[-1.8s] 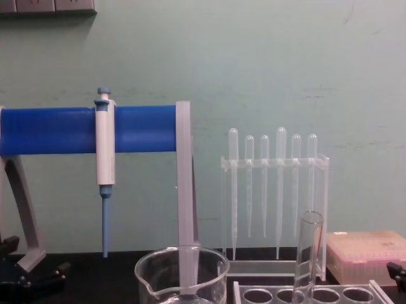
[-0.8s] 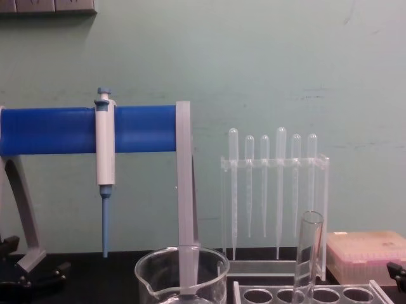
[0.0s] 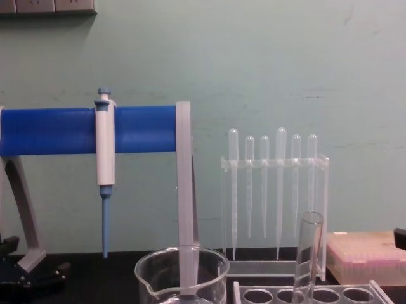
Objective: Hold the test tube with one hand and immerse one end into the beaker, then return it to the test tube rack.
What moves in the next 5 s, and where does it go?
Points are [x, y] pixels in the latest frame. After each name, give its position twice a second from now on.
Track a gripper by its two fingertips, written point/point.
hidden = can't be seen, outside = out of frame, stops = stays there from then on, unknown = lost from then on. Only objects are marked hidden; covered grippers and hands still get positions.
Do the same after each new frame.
glass test tube with liquid: [304, 285] [304, 285] [304, 285] [304, 285] [304, 285] [304, 285] [304, 284] [304, 282] [304, 246] [301, 180] [294, 141]
robot's right gripper: [396, 238]/outside outside [349, 300]/[354, 242] [308, 291]/[319, 237] [284, 278]/[299, 231] [280, 276]/[295, 231] [282, 265]/[291, 238] [288, 256]/[292, 245] [289, 221]/[293, 211] [286, 132]/[290, 126] [279, 93]/[282, 90]

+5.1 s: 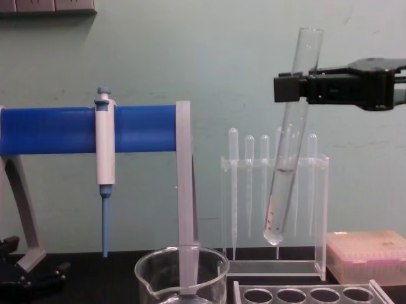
glass test tube with liquid: [292, 137] [282, 126] [280, 136] stops
robot's right gripper: [276, 90]/[280, 87] [267, 79]/[271, 76] [263, 90]/[267, 87] stops

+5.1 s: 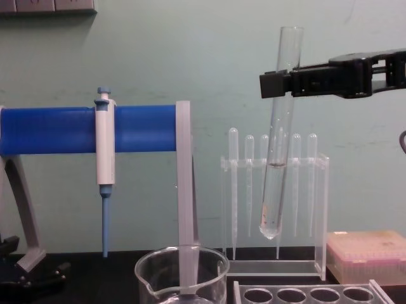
glass test tube with liquid: [281, 133] [281, 133] [281, 133] [281, 133] [281, 133] [281, 133] [281, 133] [281, 133] [281, 133] [258, 135] [229, 137]
robot's right gripper: [264, 87]/[267, 84] [264, 87]/[267, 85] [264, 87]/[267, 84] [264, 87]/[267, 84] [264, 87]/[267, 85] [264, 87]/[268, 84] [264, 87]/[267, 84] [264, 87]/[267, 84] [264, 87]/[267, 84] [264, 87]/[267, 84] [227, 74]/[231, 71]

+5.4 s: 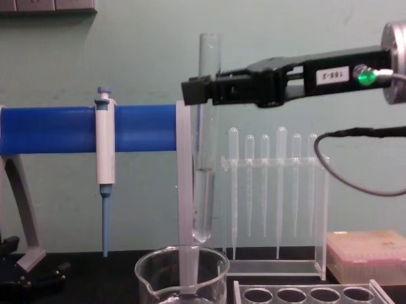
glass test tube with liquid: [206, 138] [196, 185] [190, 228] [192, 249] [194, 265] [197, 271] [195, 269] [196, 272] stops
robot's right gripper: [188, 92]/[194, 89] [176, 143]/[181, 137] [171, 185]/[177, 178] [174, 205]/[180, 197] [175, 226]/[181, 218] [178, 232]/[184, 223] [177, 229]/[183, 221] [178, 232]/[184, 224] stops

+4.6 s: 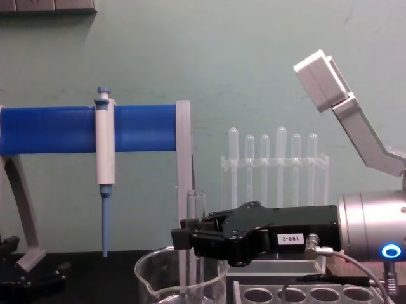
glass test tube with liquid: [195, 273] [195, 273] [195, 273] [195, 273] [195, 273] [195, 273] [195, 273] [195, 273] [195, 273] [195, 273] [196, 258]

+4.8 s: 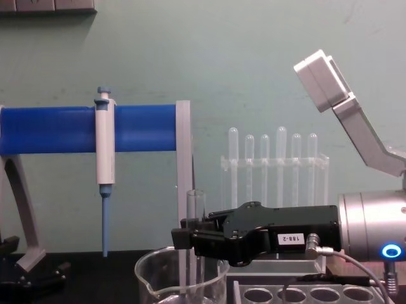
glass test tube with liquid: [195, 273] [197, 236] [241, 222] [284, 208] [328, 194] [322, 218] [317, 241] [312, 262] [311, 269] [311, 277] [310, 283]
robot's right gripper: [177, 234]/[184, 227] [181, 191]/[188, 185] [202, 104]/[208, 101] [284, 96]/[287, 93] [315, 149]/[316, 144] [305, 183]/[307, 176] [299, 204]/[302, 197] [296, 230]/[298, 221] [295, 245]/[297, 235] [290, 242]/[297, 219] [318, 147]/[341, 125]

